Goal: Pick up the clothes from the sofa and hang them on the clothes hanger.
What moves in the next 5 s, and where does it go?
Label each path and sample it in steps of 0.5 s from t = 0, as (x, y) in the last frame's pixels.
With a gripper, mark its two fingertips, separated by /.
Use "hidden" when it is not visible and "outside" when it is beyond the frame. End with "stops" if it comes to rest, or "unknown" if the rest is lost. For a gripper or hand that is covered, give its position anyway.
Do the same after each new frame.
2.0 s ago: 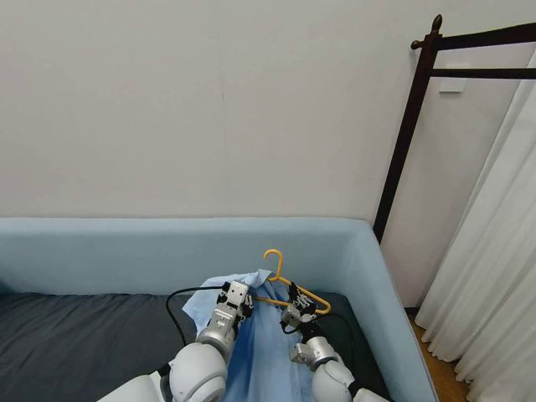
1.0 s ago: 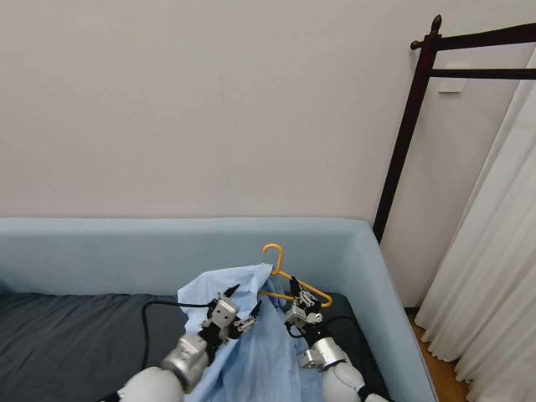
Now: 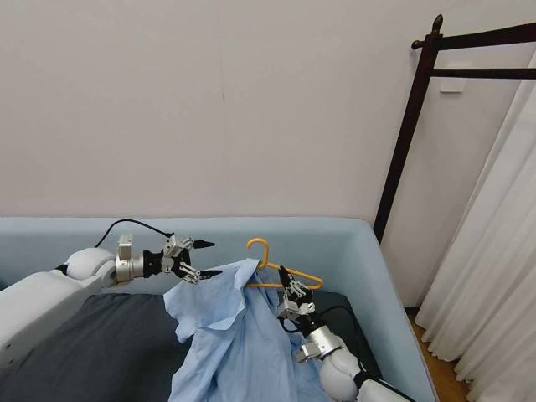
light blue shirt: (242, 339) (243, 339) (243, 338) (243, 341) (246, 340) (243, 356) (232, 369) (225, 371) (223, 367) (222, 363) (227, 353)
orange plastic hanger: (264, 274) (264, 272) (264, 271) (265, 275) (260, 267) (239, 296) (217, 321) (210, 328) (211, 323) (213, 318) (208, 314)
robot's left gripper: (211, 246)/(218, 270) (228, 258)/(233, 280) (233, 269)/(235, 277) (232, 277)/(232, 278) (233, 279)/(233, 279) (203, 304)/(203, 305) (181, 343)/(181, 344) (176, 335)/(176, 336) (179, 334)/(179, 335) (181, 333)/(181, 334) (178, 326)/(178, 326)
robot's right gripper: (283, 270)/(282, 271) (284, 267)/(283, 268) (282, 266)/(282, 266) (283, 270)/(282, 270) (284, 271)/(276, 278) (321, 299)/(300, 313) (327, 310)/(308, 325) (309, 335)/(292, 355) (308, 349)/(295, 365) (304, 365)/(300, 368) (309, 329)/(309, 330)

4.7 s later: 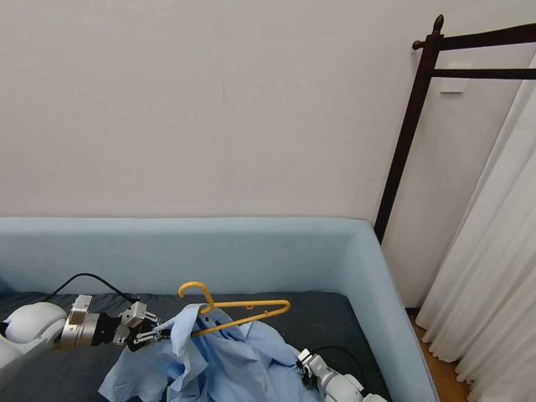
light blue shirt: (221, 362) (230, 347) (240, 332) (245, 323) (250, 313) (250, 294) (251, 275) (251, 256) (263, 270) stops
orange plastic hanger: (214, 317) (204, 312) (194, 307) (198, 304) (201, 301) (212, 262) (223, 222) (234, 182) (251, 192) (255, 197) (260, 206)
robot's left gripper: (181, 330)/(181, 331) (175, 326)/(175, 326) (161, 319)/(161, 320) (160, 310)/(160, 311) (166, 306)/(166, 307) (186, 254)/(187, 254) (197, 208)/(198, 209) (203, 196)/(203, 197) (217, 204)/(217, 204) (221, 208)/(221, 208) (225, 217)/(225, 217)
robot's right gripper: (303, 361)/(303, 361) (309, 303)/(309, 303) (327, 252)/(327, 252) (329, 224)/(329, 224) (324, 214)/(324, 214) (322, 211)/(321, 211) (316, 262)/(315, 262) (309, 282)/(306, 283) (328, 264)/(306, 278) (353, 240)/(317, 254) (351, 207)/(322, 210)

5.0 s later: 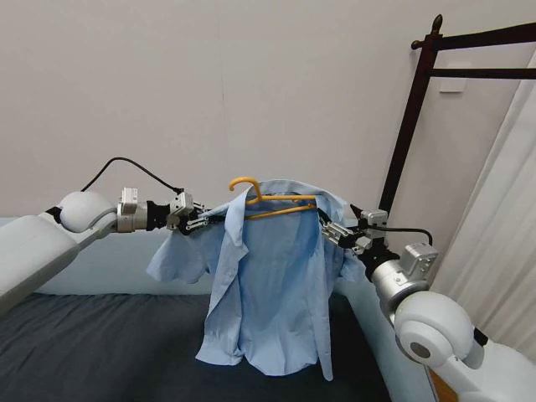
light blue shirt: (263, 271) (264, 274) (265, 277) (274, 277) (282, 272) (289, 267) (286, 266) (285, 266) (295, 271) (307, 284) (318, 296)
orange plastic hanger: (260, 206) (260, 209) (260, 212) (269, 212) (276, 205) (282, 199) (281, 198) (277, 200) (286, 209) (298, 221) (309, 234)
robot's left gripper: (225, 217)/(225, 217) (224, 218)/(224, 219) (226, 224)/(226, 224) (241, 231)/(241, 231) (245, 214)/(245, 214) (253, 207)/(253, 208) (246, 209)/(247, 210) (238, 210)/(239, 211) (249, 218)/(249, 219) (271, 233)/(271, 234) (274, 239)/(274, 240)
robot's right gripper: (351, 207)/(322, 210) (340, 213)/(330, 213) (334, 215)/(334, 215) (317, 208)/(316, 208) (293, 221)/(293, 221) (293, 221)/(293, 221) (293, 226)/(289, 229) (314, 250)/(292, 271) (370, 191)/(343, 218) (377, 227)/(360, 260) (364, 240)/(352, 263)

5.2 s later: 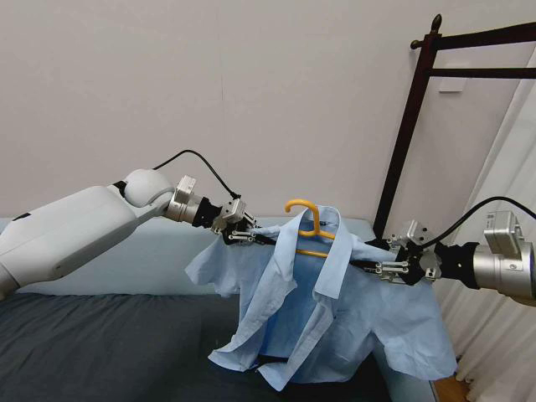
light blue shirt: (323, 301) (326, 304) (327, 304) (332, 289) (360, 245) (372, 255) (366, 257) (363, 257) (368, 258) (373, 259) (379, 258)
orange plastic hanger: (314, 240) (316, 242) (317, 239) (328, 214) (358, 159) (358, 169) (360, 170) (360, 170) (366, 171) (372, 173) (382, 173)
robot's left gripper: (274, 241)/(274, 242) (278, 244)/(278, 245) (273, 227)/(270, 237) (266, 194)/(264, 225) (258, 169)/(276, 199) (281, 170)/(308, 194) (302, 178)/(324, 190) (313, 180)/(323, 186) (319, 184)/(319, 184) (311, 183)/(314, 185) (276, 182)/(296, 193)
robot's right gripper: (363, 246)/(354, 262) (356, 262)/(355, 264) (356, 259)/(355, 260) (353, 244)/(352, 245) (382, 190)/(380, 190) (385, 196)/(383, 196) (387, 197)/(385, 198) (386, 196)/(385, 197) (389, 197)/(387, 197) (394, 198)/(393, 199) (406, 195)/(404, 196)

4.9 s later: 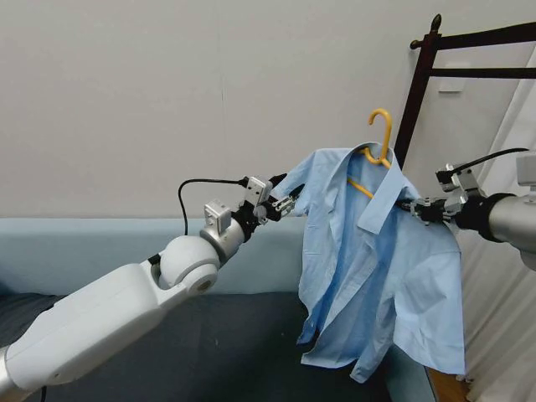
light blue shirt: (377, 260) (387, 250) (397, 241) (398, 208) (406, 193) (412, 191) (416, 193) stops
orange plastic hanger: (377, 174) (402, 170) (428, 166) (427, 118) (435, 101) (444, 98) (451, 101) stops
robot's left gripper: (282, 178)/(301, 188) (223, 217)/(257, 231) (195, 250)/(231, 259) (180, 263)/(218, 270) (149, 292)/(191, 292) (145, 312)/(189, 310) stops
robot's right gripper: (401, 199)/(399, 200) (426, 196)/(424, 196) (441, 185)/(439, 185) (439, 134)/(437, 135) (443, 117)/(441, 117) (449, 114)/(447, 114) (455, 122)/(454, 122) stops

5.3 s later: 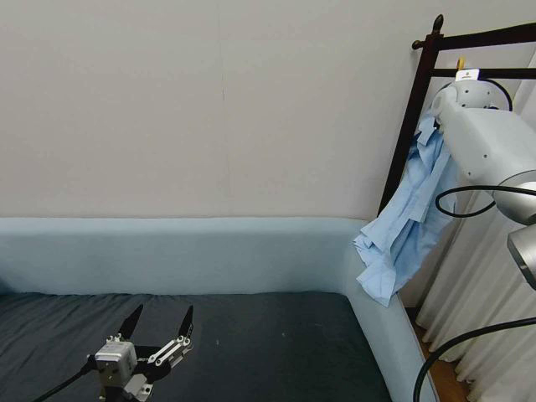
light blue shirt: (418, 195) (418, 195) (418, 195) (418, 194) (417, 198) (411, 202) (408, 202) stops
orange plastic hanger: (452, 104) (452, 104) (452, 104) (453, 103) (448, 106) (445, 109) (441, 110) stops
robot's right gripper: (455, 126)/(455, 126) (455, 126)/(455, 126) (455, 126)/(455, 126) (458, 124)/(455, 124) (480, 113)/(454, 112) (490, 116)/(448, 115) (487, 121)/(443, 122) (481, 127)/(437, 129) (462, 147)/(421, 148) (444, 167)/(404, 167) (425, 193)/(387, 193)

